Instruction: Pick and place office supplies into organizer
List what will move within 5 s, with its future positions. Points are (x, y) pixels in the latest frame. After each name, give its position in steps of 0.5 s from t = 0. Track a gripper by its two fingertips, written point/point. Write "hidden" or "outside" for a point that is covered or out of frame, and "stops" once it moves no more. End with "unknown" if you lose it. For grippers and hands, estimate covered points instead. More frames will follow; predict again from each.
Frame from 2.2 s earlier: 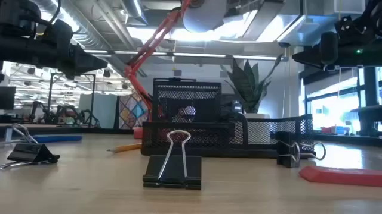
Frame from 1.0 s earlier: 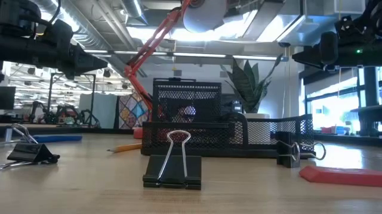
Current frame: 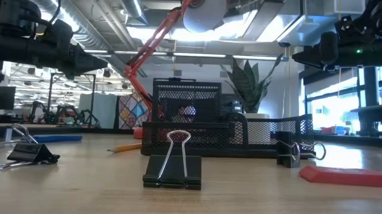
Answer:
robot's left gripper: (107, 65)/(107, 65) (107, 65)/(107, 64) (107, 65)/(107, 65) (107, 65)/(107, 65) (107, 64)/(107, 64) (107, 64)/(107, 64) (107, 65)/(108, 63) (108, 60)/(108, 54) (110, 43)/(109, 36) (134, 53)/(136, 49) (91, 79)/(101, 77)

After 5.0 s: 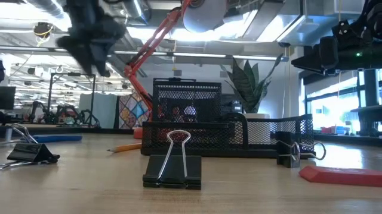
blue-handled scissors: (47, 139) (47, 139) (47, 139) (47, 139) (47, 139) (48, 139) (49, 140) (50, 139) (57, 131) (72, 116) (114, 81)
robot's left gripper: (91, 79)/(101, 77) (64, 92)/(74, 96) (63, 109)/(74, 111) (57, 126)/(71, 127) (58, 135)/(72, 136) (59, 136)/(72, 138) (60, 144)/(68, 146) (69, 141)/(75, 142) (71, 141)/(75, 142) (90, 112)/(94, 111) (147, 26)/(146, 20)

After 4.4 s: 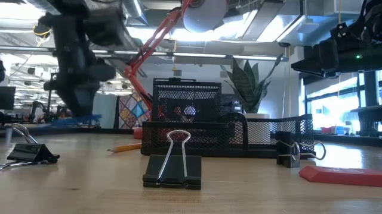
blue-handled scissors: (63, 123) (105, 88) (147, 53) (177, 39) (184, 61) (188, 64) (188, 72) (189, 78) (190, 81) (189, 82) (193, 83)
robot's left gripper: (84, 121)/(88, 121) (137, 40)/(137, 35) (176, 4)/outside (187, 13)/(187, 8) (198, 35)/(197, 30) (204, 37)/(202, 33) (202, 44)/(200, 40) (203, 56)/(201, 52) (205, 61)/(202, 57) (204, 64)/(202, 60) (204, 65)/(202, 60)

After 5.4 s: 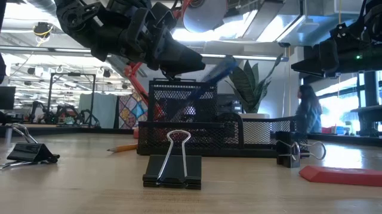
black binder clip: (30, 151) (30, 151) (30, 151) (30, 151) (30, 151) (30, 151) (30, 151) (30, 151) (30, 150) (55, 135) (88, 125)
robot's left gripper: (205, 65)/(202, 59) (204, 58)/(201, 50) (184, 56)/(176, 45) (166, 37)/(158, 27) (146, 23)/(135, 13) (89, 79)/(55, 76) (45, 147)/(4, 159) (42, 147)/(12, 155) (38, 144)/(21, 148) (51, 137)/(47, 138) (128, 79)/(128, 79)

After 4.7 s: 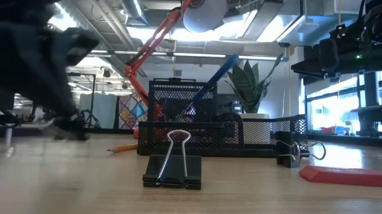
black binder clip: (67, 127) (101, 123) (135, 120) (168, 116) (168, 119) (167, 122) (165, 125) (165, 131) (165, 138) stops
robot's left gripper: (76, 116)/(75, 116) (158, 69)/(158, 69) (179, 93)/(179, 93) (173, 106)/(172, 106) (171, 120)/(171, 120) (170, 120)/(170, 121) (169, 120)/(167, 121) (162, 122)/(159, 123) (166, 111)/(162, 112) (191, 75)/(189, 67) (196, 51)/(193, 31)

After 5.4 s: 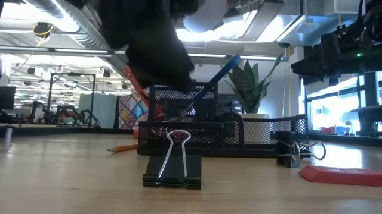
blue-handled scissors: (208, 87) (208, 87) (208, 87) (210, 87) (218, 87) stops
black binder clip: (165, 138) (165, 138) (165, 138) (168, 138) (180, 139) (180, 139) (180, 139) (180, 139) (179, 138) stops
black binder clip: (173, 166) (173, 166) (173, 166) (173, 166) (173, 165) (176, 163) (178, 139) (180, 114) (181, 101) (173, 119) (168, 134)
black mesh desk organizer: (216, 125) (216, 125) (216, 125) (218, 126) (227, 126) (227, 126) (227, 126) (227, 126) (226, 126) (224, 125) (223, 125)
robot's left gripper: (194, 89)/(192, 73) (195, 130)/(193, 113) (188, 139)/(186, 126) (189, 146)/(188, 133) (188, 154)/(187, 142) (188, 144)/(188, 144) (196, 110)/(196, 110) (187, 88)/(187, 88) (186, 89)/(186, 89) (178, 114)/(177, 114) (177, 117)/(177, 118)

